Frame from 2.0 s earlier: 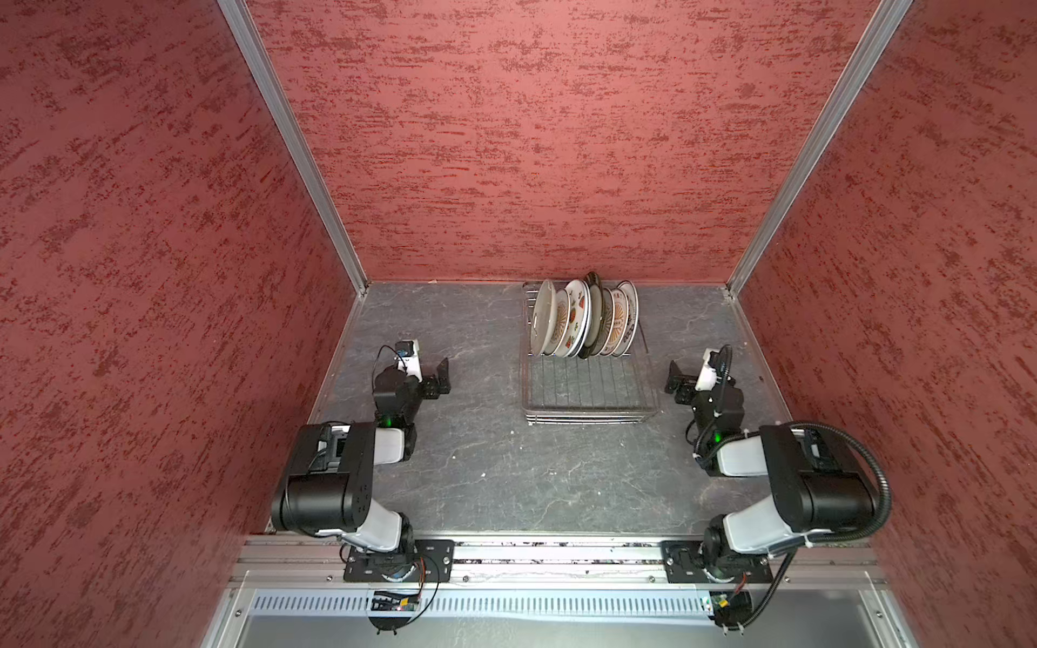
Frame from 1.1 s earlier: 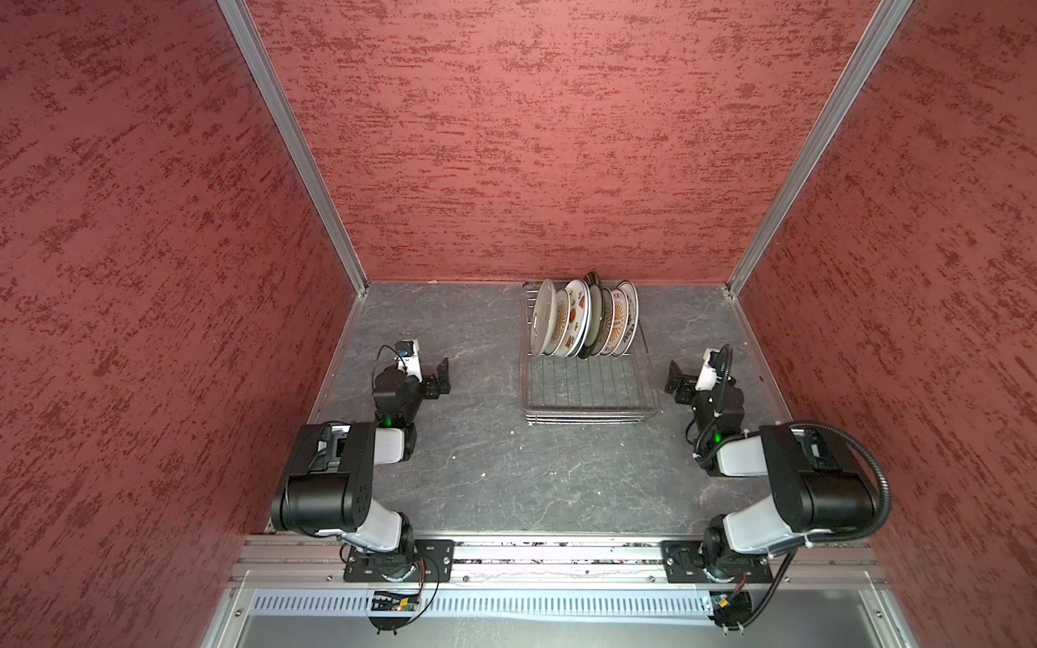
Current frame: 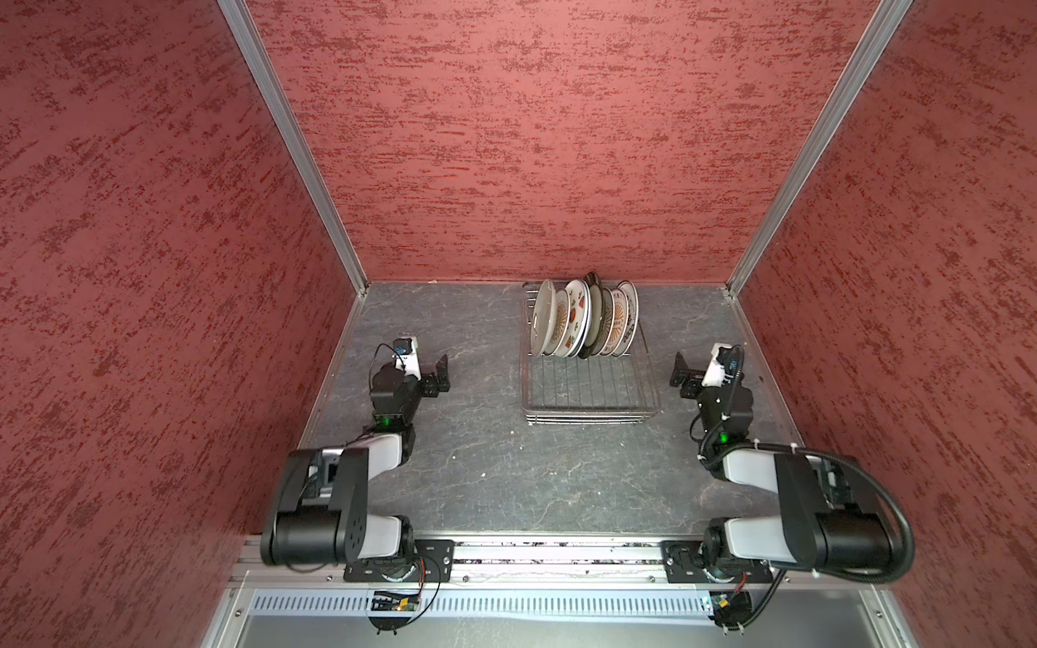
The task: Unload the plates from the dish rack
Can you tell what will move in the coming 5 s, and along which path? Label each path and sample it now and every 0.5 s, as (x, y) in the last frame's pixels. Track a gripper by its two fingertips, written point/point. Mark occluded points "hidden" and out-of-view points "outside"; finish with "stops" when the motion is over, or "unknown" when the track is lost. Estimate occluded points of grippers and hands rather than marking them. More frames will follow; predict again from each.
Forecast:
robot's left gripper: (408, 356)/(446, 357) (416, 334)/(450, 329) (443, 351)/(458, 343) (488, 338)/(512, 343) (508, 341)/(535, 344) (513, 343)/(540, 346) stops
robot's right gripper: (680, 354)/(719, 359) (706, 333)/(742, 346) (699, 354)/(725, 357) (672, 323)/(696, 331) (605, 288)/(634, 291) (591, 283)/(607, 285) (594, 288)/(601, 289) (596, 291)/(603, 292) stops

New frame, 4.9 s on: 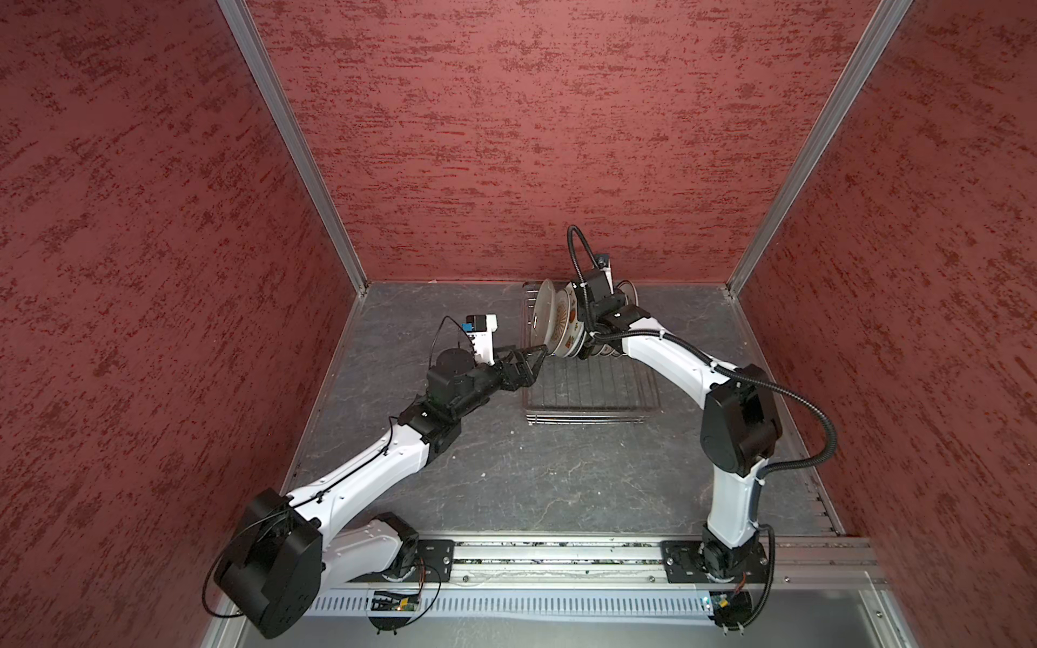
cream plate with dark striped rim: (593, 316) (591, 314) (599, 306) (613, 305) (618, 312) (603, 340) (598, 356) (596, 361) (595, 361) (595, 366) (580, 375)
robot's left gripper: (517, 348)/(546, 348) (516, 347)/(545, 348) (516, 346)/(544, 347) (517, 346)/(545, 350) (516, 354)/(541, 365) (536, 371)/(560, 384) (543, 374)/(567, 379) (549, 373)/(559, 374) (554, 372)/(556, 372) (556, 373)/(558, 373) (540, 376)/(542, 375)
robot's right gripper: (601, 295)/(604, 295) (604, 292)/(607, 292) (615, 283)/(618, 283) (638, 279)/(641, 279) (650, 297)/(653, 297) (642, 322)/(643, 322) (636, 336)/(637, 336) (638, 338)/(638, 338) (634, 337)/(635, 337) (634, 336)/(638, 334) (632, 337)/(641, 331)

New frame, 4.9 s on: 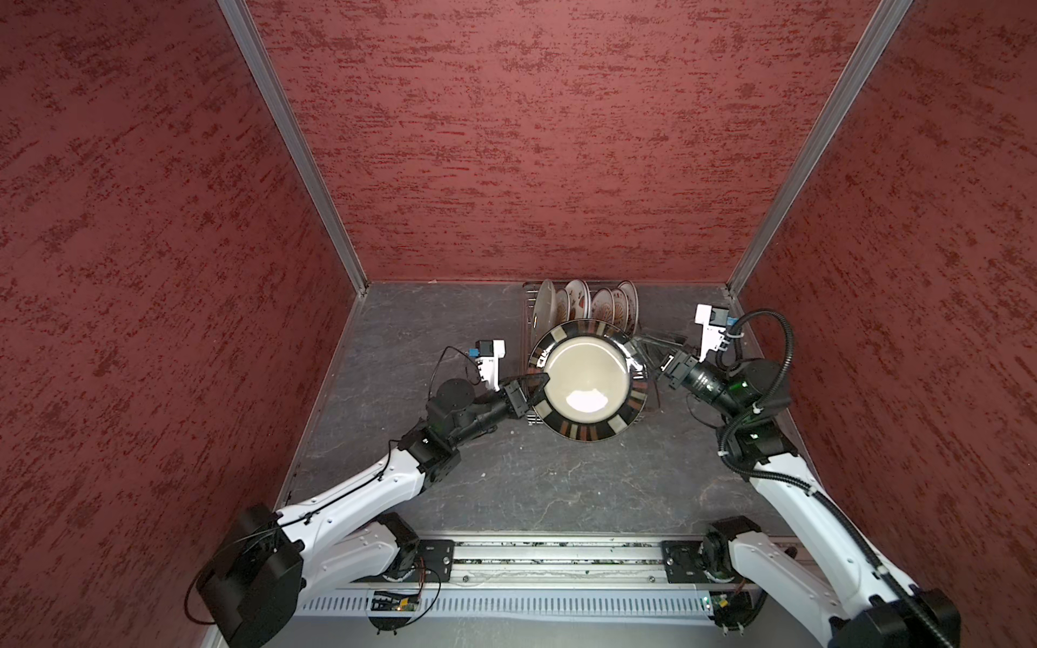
cream plate with dark striped rim: (587, 379) (563, 363) (522, 344) (478, 331) (454, 334) (437, 343) (429, 352) (429, 358) stops
robot's left gripper: (546, 376)/(547, 376) (530, 370)/(531, 370) (485, 351)/(485, 350) (444, 350)/(444, 348) (422, 354)/(422, 352) (412, 368)/(412, 365) (405, 374)/(405, 372) (405, 378)/(405, 376) (407, 387)/(407, 384) (406, 390)/(406, 387) (399, 380)/(401, 373)
robot's right gripper: (632, 337)/(641, 331) (632, 331)/(645, 327) (615, 331)/(633, 324) (587, 322)/(610, 317) (549, 324)/(575, 314) (512, 330)/(541, 316) (489, 333)/(519, 319) (485, 334)/(515, 321) (485, 336)/(515, 322) stops

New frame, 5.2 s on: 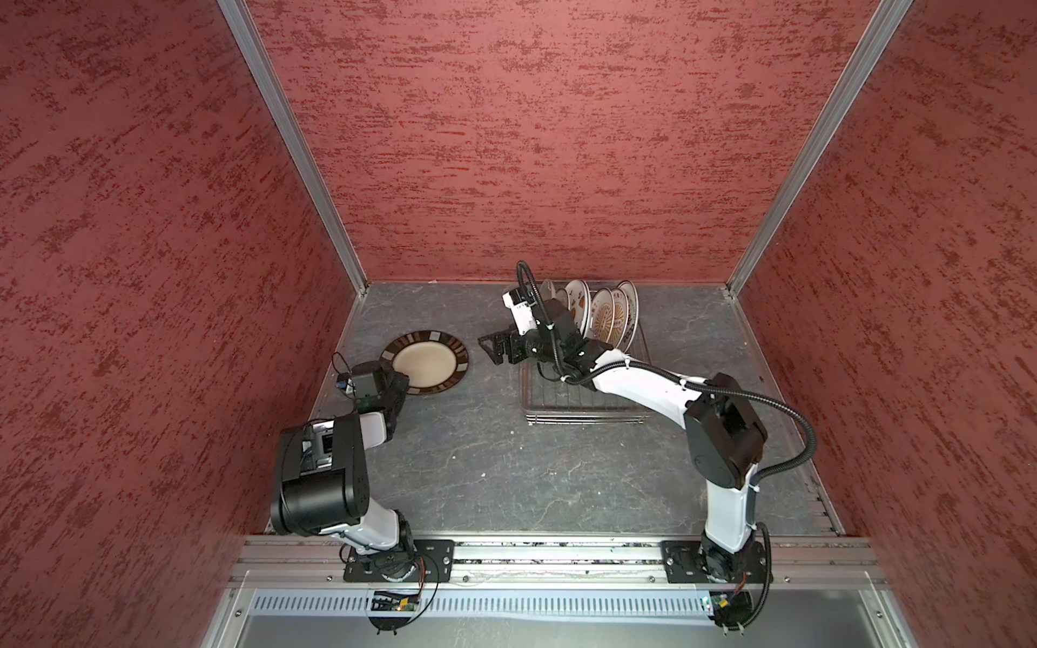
robot's left gripper: (398, 382)/(401, 373) (394, 390)/(402, 364) (387, 391)/(401, 356) (386, 374)/(409, 342) (470, 348)/(500, 340) (482, 355)/(509, 351) (484, 359)/(512, 356) (481, 363)/(510, 359) stops
robot's right gripper: (479, 341)/(508, 329) (483, 342)/(512, 330) (492, 335)/(524, 322) (525, 306)/(563, 295) (531, 294)/(567, 289) (536, 289)/(551, 289) (545, 288)/(559, 288) stops

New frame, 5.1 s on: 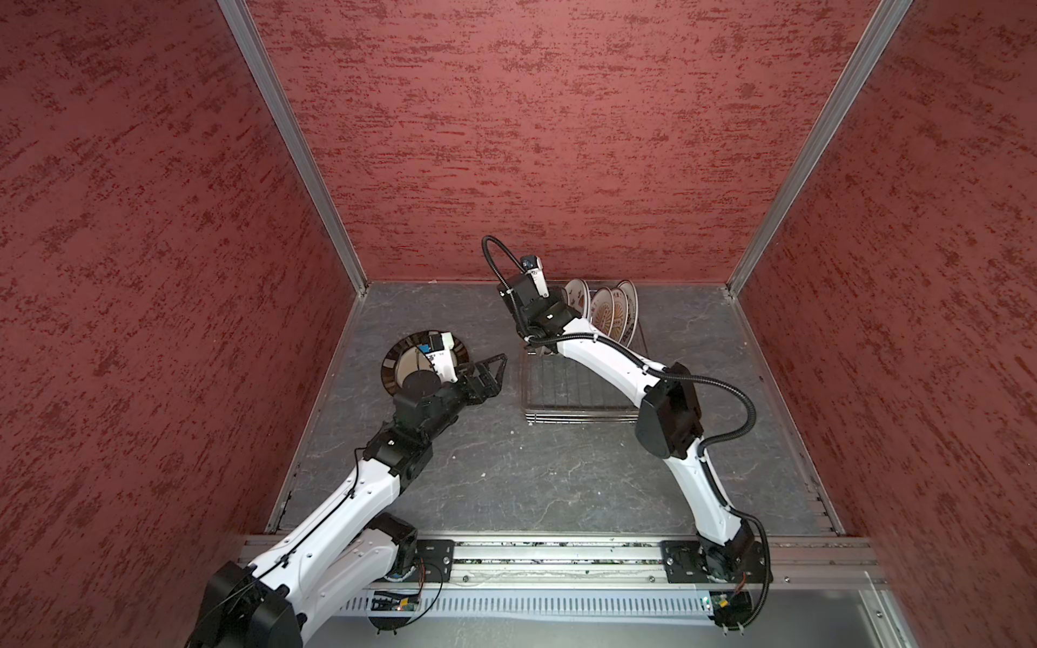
plain white plate: (533, 314) (535, 308) (546, 316) (561, 332) (557, 336) (552, 337) (548, 338) (545, 342) (530, 342) (496, 333) (463, 324)
robot's left gripper: (475, 364)/(505, 357) (477, 364)/(506, 357) (482, 368)/(508, 365) (495, 371)/(518, 366) (513, 361)/(526, 356) (518, 356)/(523, 354) (515, 355)/(517, 353) (513, 358)/(514, 357) (505, 359)/(507, 357) (486, 351)/(487, 349) (439, 350)/(440, 348)
robot's right gripper: (548, 291)/(552, 290) (558, 276)/(562, 275) (568, 289)/(572, 288) (595, 304)/(598, 304) (581, 305)/(582, 305) (578, 307)/(580, 307) (573, 308)/(574, 308) (561, 312)/(573, 311) (569, 300)/(587, 296) (583, 292)/(608, 289) (536, 300)/(563, 292)

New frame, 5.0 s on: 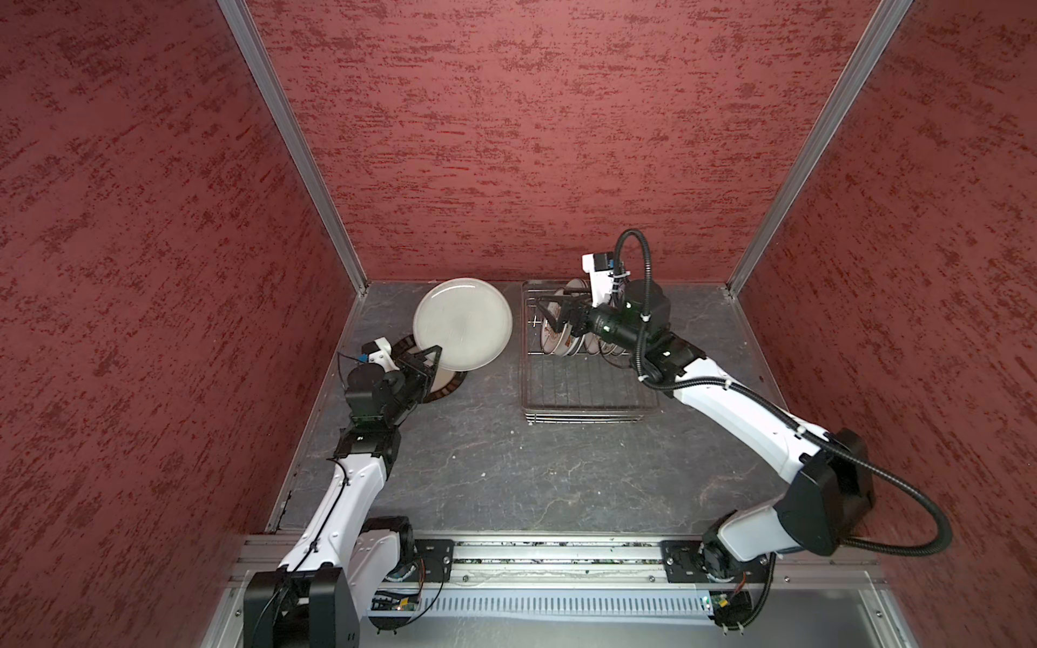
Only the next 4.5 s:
plain white plate: (463, 324) (429, 345) (425, 364) stops
robot's left gripper: (439, 350)/(440, 348) (412, 372)/(412, 368) (408, 389)/(409, 386) (404, 391)/(405, 388) (403, 394)/(404, 389) (402, 390)/(406, 379) (399, 394)/(406, 374) (397, 390)/(406, 368) (392, 378)/(409, 345) (434, 368)/(457, 347)
robot's right gripper: (535, 300)/(563, 292) (484, 317)/(514, 304) (458, 328)/(489, 312) (456, 337)/(486, 320) (452, 346)/(482, 329) (452, 346)/(482, 329) (452, 346)/(482, 329) (453, 348)/(482, 330) (463, 347)/(495, 327) (520, 341)/(558, 325)

